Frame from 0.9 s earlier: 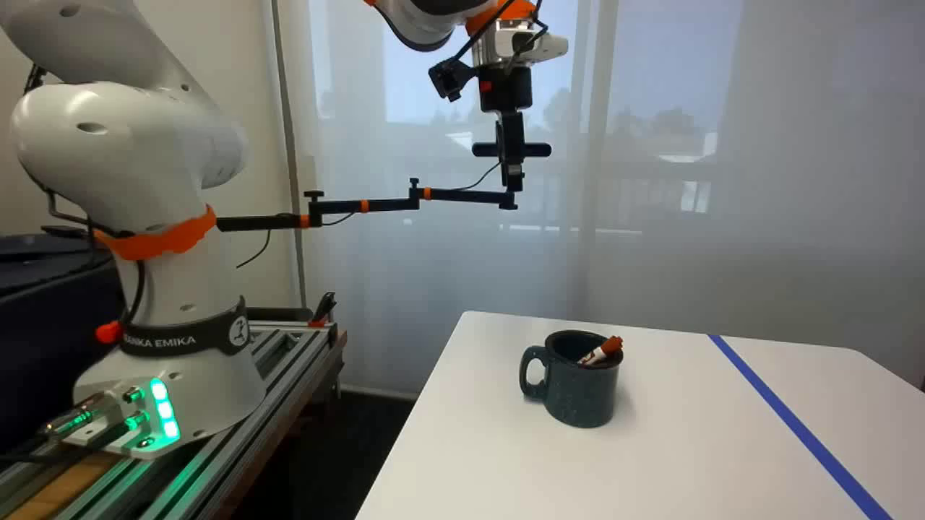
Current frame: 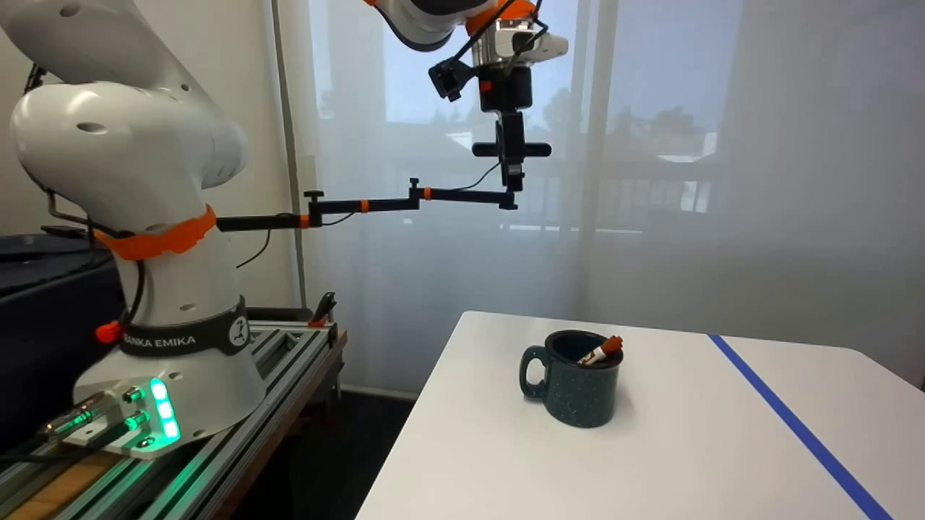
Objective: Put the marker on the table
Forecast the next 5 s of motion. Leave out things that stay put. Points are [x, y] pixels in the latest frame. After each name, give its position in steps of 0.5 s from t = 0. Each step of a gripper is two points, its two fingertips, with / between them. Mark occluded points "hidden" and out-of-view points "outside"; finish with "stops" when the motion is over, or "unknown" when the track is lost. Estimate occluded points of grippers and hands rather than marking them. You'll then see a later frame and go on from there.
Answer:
gripper: [516, 191]/[509, 187] [521, 205]/[514, 199] [565, 231]/[552, 224] [588, 266]/[574, 255] [591, 300]/[579, 283] [586, 317]/[580, 305] [589, 336]/[580, 320] [595, 349]/[586, 331] [608, 357]/[598, 341] [614, 354]/[609, 347] [614, 350]/[610, 344]

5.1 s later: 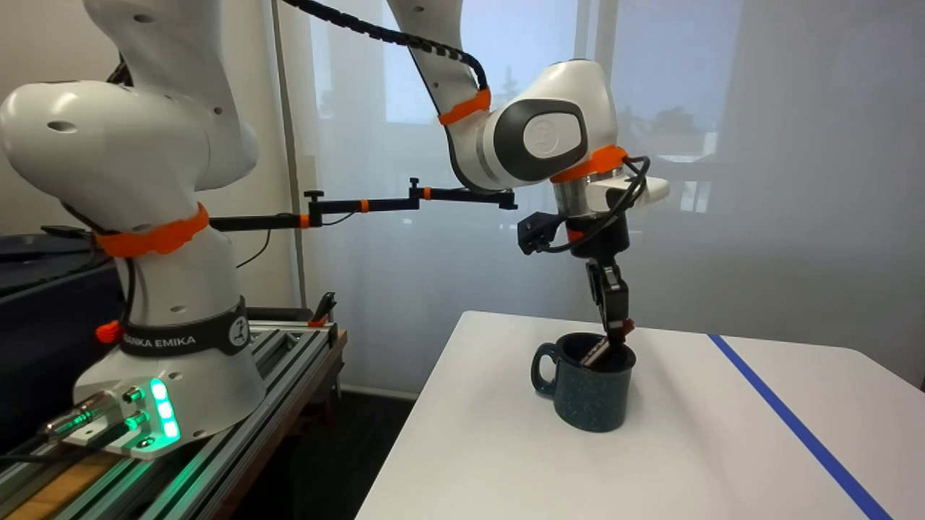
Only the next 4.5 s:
white marker with red-brown cap: [600, 350] [621, 287] [648, 303] [674, 324] [679, 347] [679, 371] [678, 390] stops
gripper: [617, 341]/[613, 335] [638, 276]/[633, 272] [656, 235]/[651, 232] [689, 303]/[683, 299] [695, 350]/[690, 344] [701, 370]/[696, 365] [711, 379]/[696, 365] [723, 300]/[703, 290] [657, 223]/[650, 227] [658, 239]/[651, 242]

